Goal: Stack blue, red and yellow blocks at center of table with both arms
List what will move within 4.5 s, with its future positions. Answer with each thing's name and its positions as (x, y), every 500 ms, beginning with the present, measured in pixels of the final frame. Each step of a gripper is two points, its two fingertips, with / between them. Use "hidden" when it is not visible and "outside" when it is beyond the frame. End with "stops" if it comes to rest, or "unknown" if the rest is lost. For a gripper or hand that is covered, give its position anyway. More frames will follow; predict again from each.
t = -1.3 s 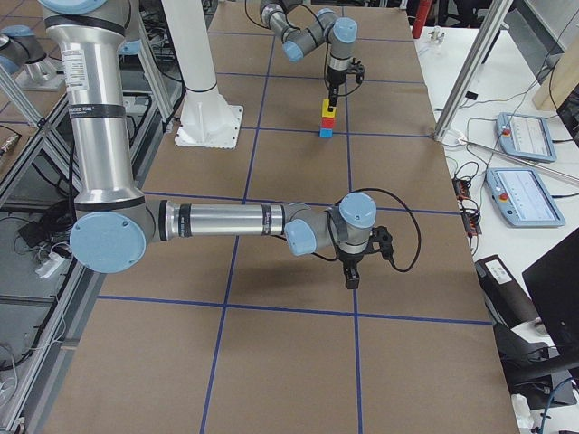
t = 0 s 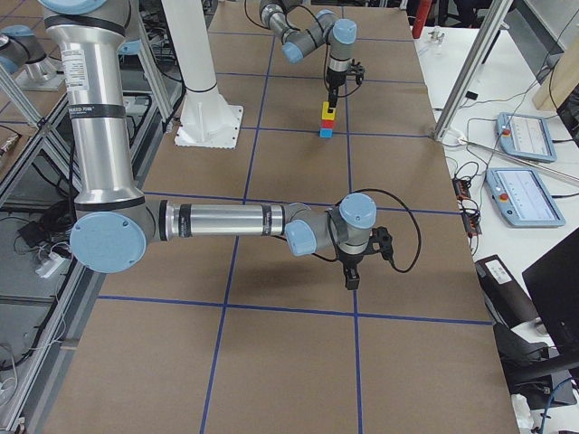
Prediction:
robot's left gripper: (329, 105)/(329, 113) (331, 97)/(330, 109) (325, 64)/(322, 75) (337, 21)/(330, 31) outside/(338, 3) outside outside outside stops
robot's right gripper: (343, 257)/(349, 284) (343, 257)/(349, 284) (346, 254)/(352, 281) (353, 247)/(358, 276) stops

